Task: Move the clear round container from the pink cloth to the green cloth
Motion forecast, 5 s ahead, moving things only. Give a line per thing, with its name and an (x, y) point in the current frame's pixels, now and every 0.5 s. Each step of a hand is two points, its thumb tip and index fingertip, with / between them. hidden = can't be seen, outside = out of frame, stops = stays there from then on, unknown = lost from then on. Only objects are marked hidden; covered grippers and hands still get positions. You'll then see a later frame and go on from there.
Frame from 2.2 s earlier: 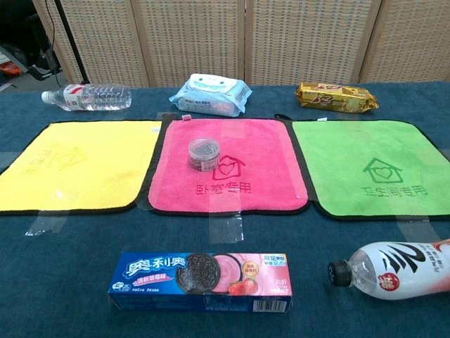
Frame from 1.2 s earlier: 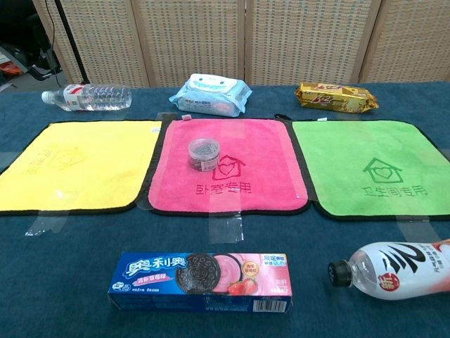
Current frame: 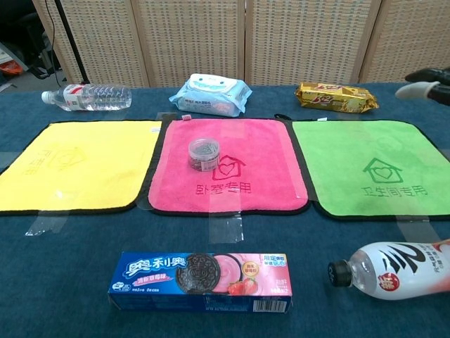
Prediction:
clear round container: (204, 154) (204, 154) (204, 154) (204, 154) (204, 154) hidden hidden hidden hidden hidden (223, 154)
five-fingered robot hand: (449, 161)/(397, 94) (368, 172)/(316, 105) (314, 179)/(259, 118) (275, 184)/(219, 128) (245, 187)/(191, 139) (222, 184)/(172, 145) (212, 177)/(166, 147) (209, 172)/(166, 147) (208, 167)/(167, 146) (217, 166)/(182, 149) (229, 164)/(200, 146)

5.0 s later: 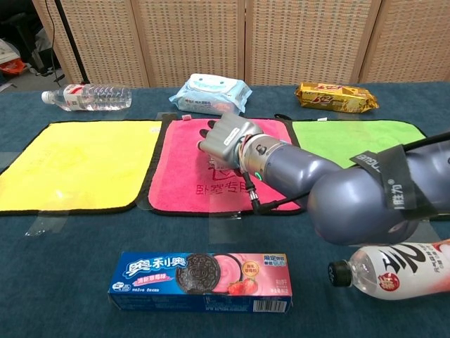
clear round container: (223, 154) (239, 149) (254, 145) (271, 142) (288, 140) (305, 140) (323, 141) (338, 139) (354, 142) stops
five-fingered robot hand: (229, 164)/(200, 146) (246, 160)/(218, 140) (261, 156)/(234, 135) (276, 153)/(251, 133) (293, 151)/(268, 130) (310, 150)/(286, 129) (326, 151)/(303, 130) (343, 149)/(319, 126) (357, 151)/(333, 129) (346, 140)/(317, 113) (364, 119)/(334, 76)

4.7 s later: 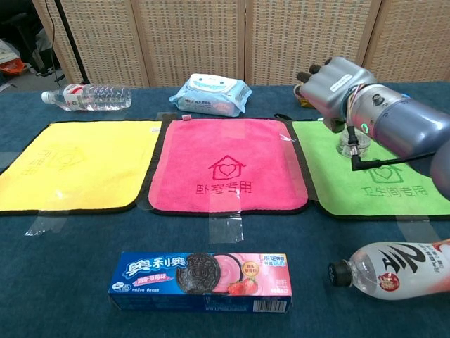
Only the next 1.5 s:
five-fingered robot hand: (329, 125)/(297, 90) (387, 115)/(358, 67) outside outside

